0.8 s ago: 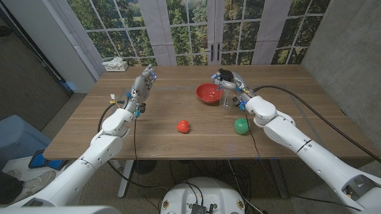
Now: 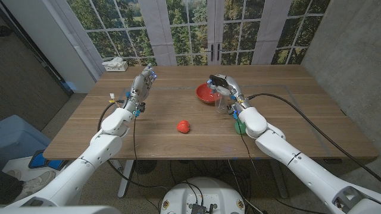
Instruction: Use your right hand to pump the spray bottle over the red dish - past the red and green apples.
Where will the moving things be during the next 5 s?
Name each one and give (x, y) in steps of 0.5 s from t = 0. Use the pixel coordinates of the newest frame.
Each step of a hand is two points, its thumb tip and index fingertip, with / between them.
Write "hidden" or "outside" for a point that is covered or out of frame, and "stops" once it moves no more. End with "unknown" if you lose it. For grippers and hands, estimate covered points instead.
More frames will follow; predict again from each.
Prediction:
clear spray bottle with black trigger: (220, 95) (219, 99) (220, 103) (221, 104) stops
right robot hand: (210, 86)/(209, 82) (210, 89)/(209, 85) (211, 93)/(210, 89) (212, 95)/(211, 90) (213, 95)/(214, 89) (211, 91)/(217, 85) (216, 83)/(218, 82) (227, 74)/(223, 77) (236, 68)/(227, 73) (242, 64)/(232, 71) (245, 62)/(235, 69)

